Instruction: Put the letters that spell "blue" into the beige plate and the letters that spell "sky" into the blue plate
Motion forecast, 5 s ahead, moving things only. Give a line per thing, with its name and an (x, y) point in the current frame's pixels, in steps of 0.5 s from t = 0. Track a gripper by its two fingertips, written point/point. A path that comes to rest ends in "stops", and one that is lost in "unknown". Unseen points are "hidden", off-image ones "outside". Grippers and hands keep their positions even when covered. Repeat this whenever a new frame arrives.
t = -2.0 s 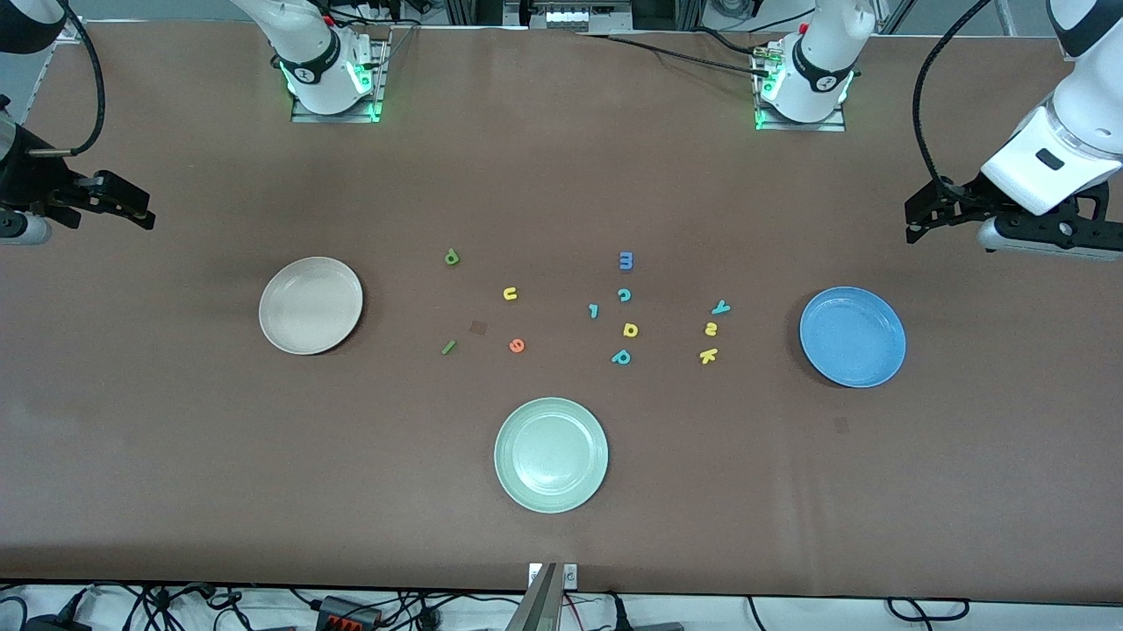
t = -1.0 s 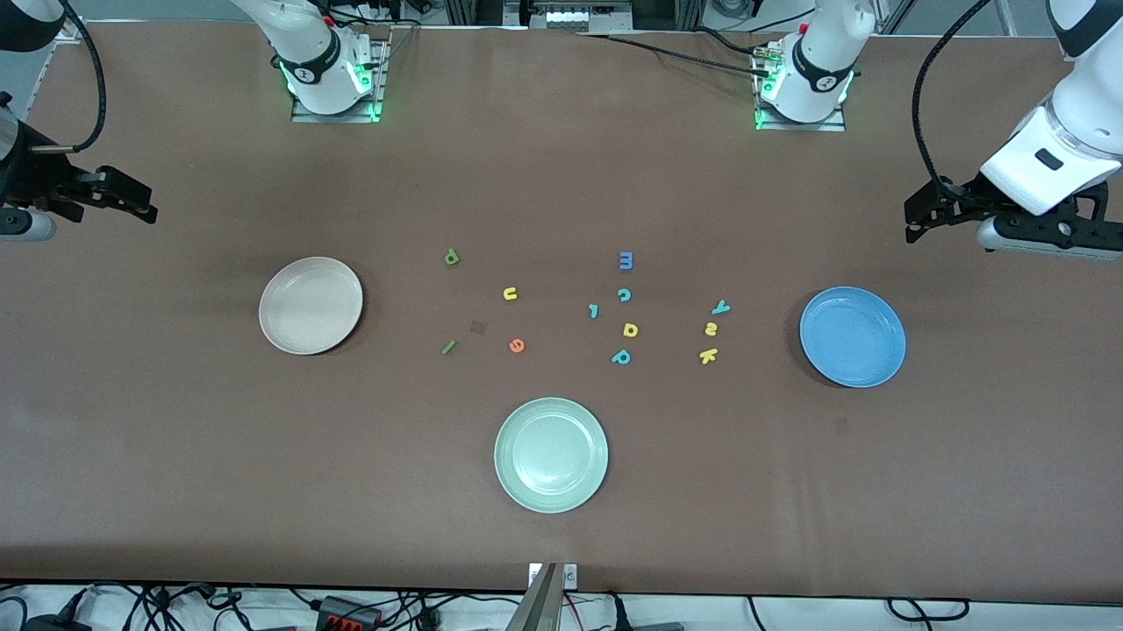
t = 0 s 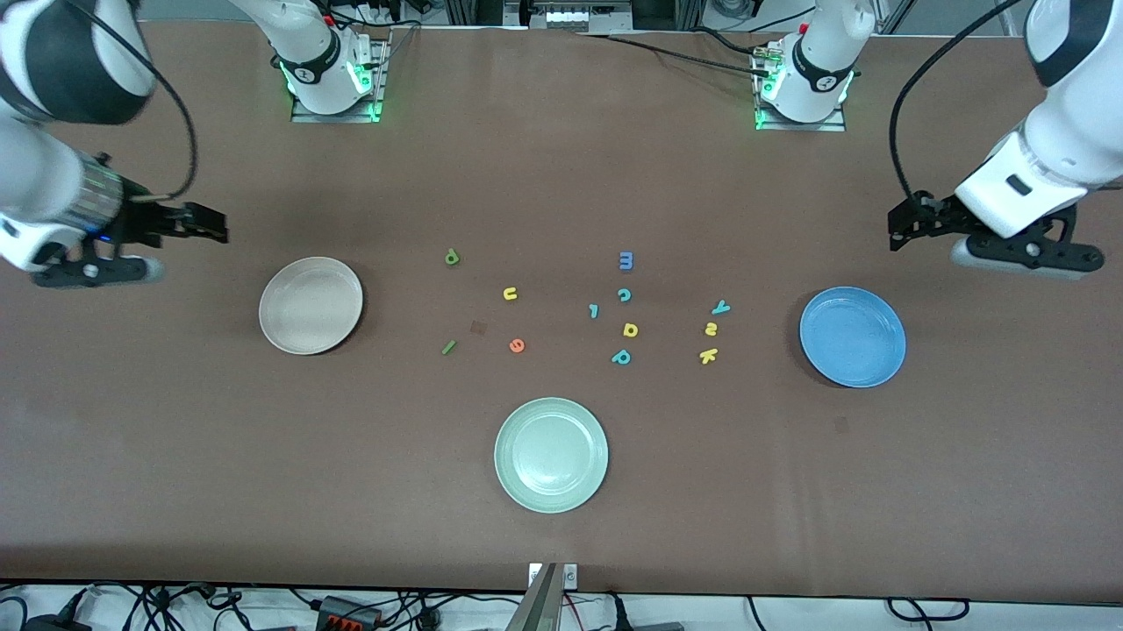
yellow letter k: (707, 356) (707, 356) (707, 356) (707, 356) (707, 356) (707, 356) (707, 356) (707, 356) (732, 361) hidden hidden
robot's left gripper: (892, 246)/(961, 255) (766, 262)/(820, 287) (704, 280)/(739, 317) (693, 316)/(717, 358) (702, 339)/(715, 374) (702, 343)/(713, 374) (701, 341)/(712, 372) (705, 353)/(708, 364) (711, 358)/(715, 370) (834, 347)/(844, 357) (820, 327)/(832, 332)
robot's right gripper: (167, 243)/(227, 238) (284, 270)/(339, 259) (376, 270)/(423, 261) (421, 262)/(461, 251) (434, 259)/(461, 251) (435, 262)/(461, 254) (436, 263)/(461, 256) (443, 263)/(455, 260) (416, 289)/(429, 286) (309, 292)/(323, 291) (289, 302)/(320, 299)

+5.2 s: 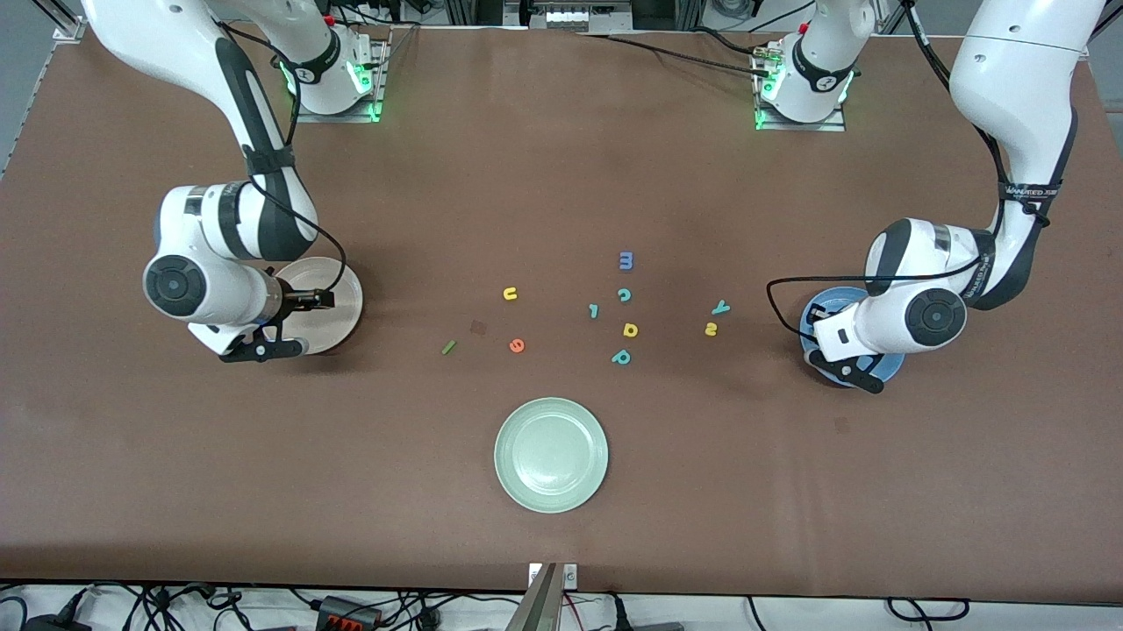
green letter l: (449, 347) (449, 347) (449, 347) (449, 347) (449, 347) (449, 347) (449, 347) hidden hidden (342, 291) hidden
yellow letter s: (711, 328) hidden hidden hidden hidden hidden hidden hidden hidden hidden (835, 315)
robot's left gripper: (816, 325)/(836, 334) (761, 316)/(806, 334) (698, 315)/(741, 329) (688, 318)/(730, 332) (699, 325)/(721, 332) (708, 328)/(718, 331) (776, 331)/(788, 333) (838, 324)/(849, 327) (826, 308)/(851, 314) (757, 295)/(802, 309) (707, 293)/(746, 313)
robot's right gripper: (281, 308)/(324, 305) (313, 319)/(360, 324) (372, 335)/(411, 358) (424, 338)/(457, 366) (435, 343)/(457, 363) (442, 346)/(453, 357) (445, 350)/(449, 353) (393, 329)/(398, 331) (337, 299)/(342, 301) (326, 289)/(336, 292) (332, 300)/(376, 308)

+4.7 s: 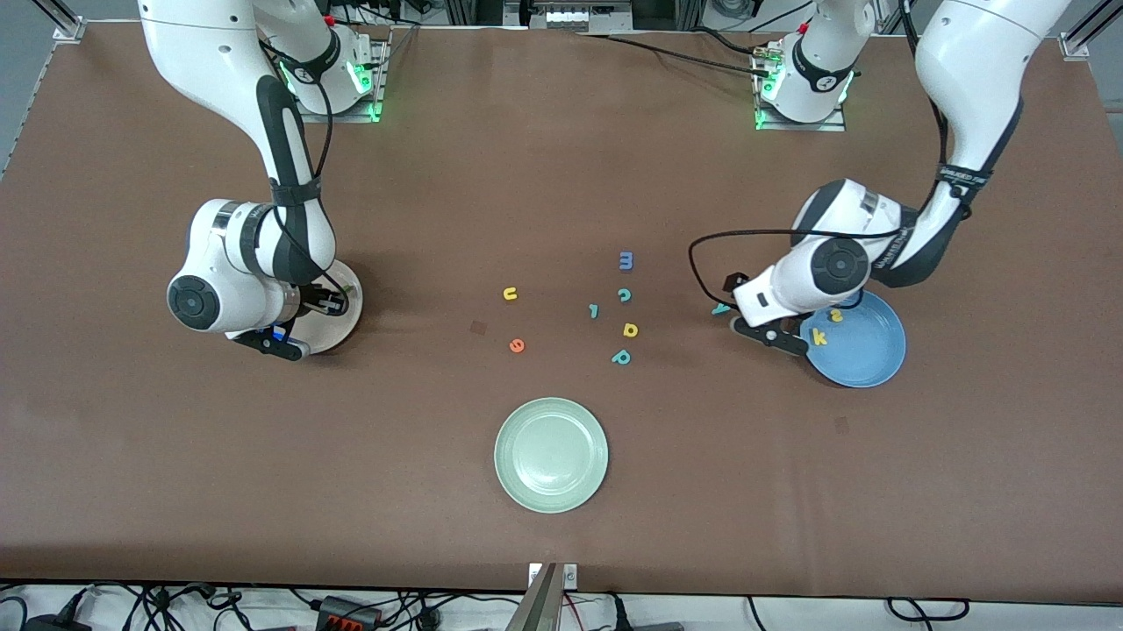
teal letter y: (721, 307) hidden hidden hidden hidden hidden hidden hidden (853, 342) stops
robot's left gripper: (734, 293)/(778, 309) (707, 298)/(741, 315) (715, 303)/(734, 313) (719, 306)/(730, 311) (787, 316)/(800, 321) (864, 328)/(878, 333) (847, 332)/(894, 347) (858, 331)/(914, 348) (900, 302)/(966, 314) (939, 302)/(1006, 300) (949, 262)/(1017, 257)
robot's right gripper: (320, 290)/(341, 297) (366, 299)/(413, 301) (441, 306)/(486, 299) (473, 304)/(511, 297) (491, 298)/(524, 293) (494, 299)/(523, 294) (501, 299)/(518, 296) (503, 301)/(516, 299) (464, 323)/(478, 322) (363, 310)/(377, 309) (316, 294)/(330, 292)

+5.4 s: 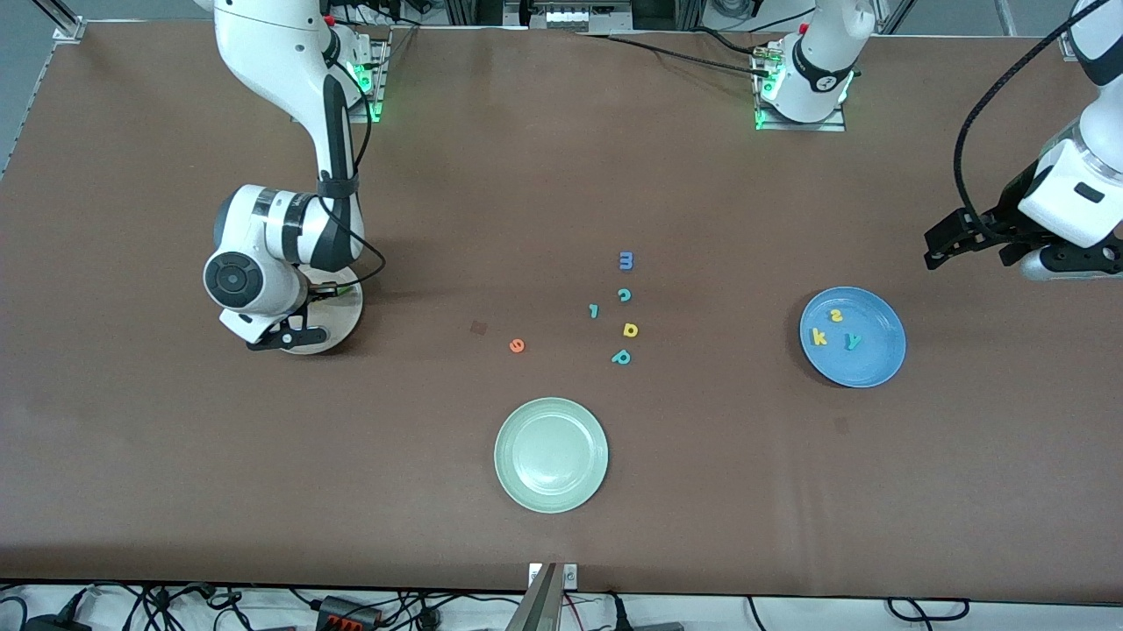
robot's right gripper: (300, 298)/(316, 297) (317, 331)/(363, 325) (406, 349)/(453, 341) (477, 349)/(520, 332) (497, 353)/(529, 337) (503, 352)/(524, 341) (508, 351)/(521, 344) (500, 356)/(513, 350) (415, 346)/(430, 341) (310, 310)/(325, 306) (292, 302)/(306, 298)

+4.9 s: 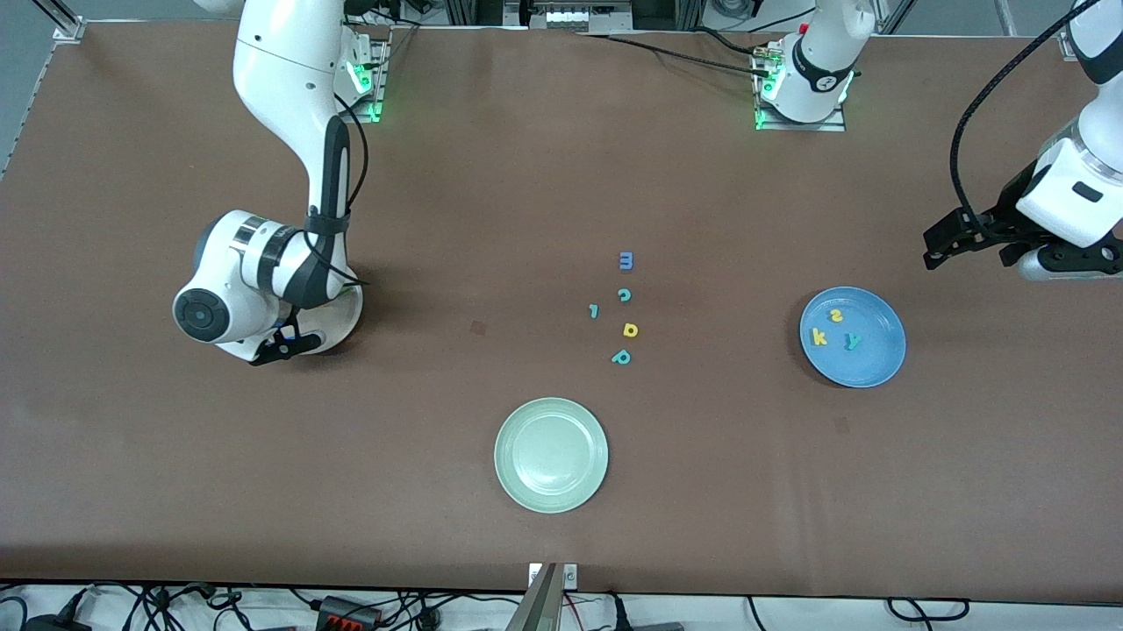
robot's right gripper: (299, 298)/(313, 294) (279, 309)/(302, 302) (246, 334)/(294, 319) (247, 350)/(296, 336) (262, 345)/(313, 344) (153, 318)/(212, 325) (31, 265)/(99, 275) (27, 252)/(97, 260) (51, 228)/(118, 235) (61, 212)/(127, 218) (59, 207)/(125, 212)

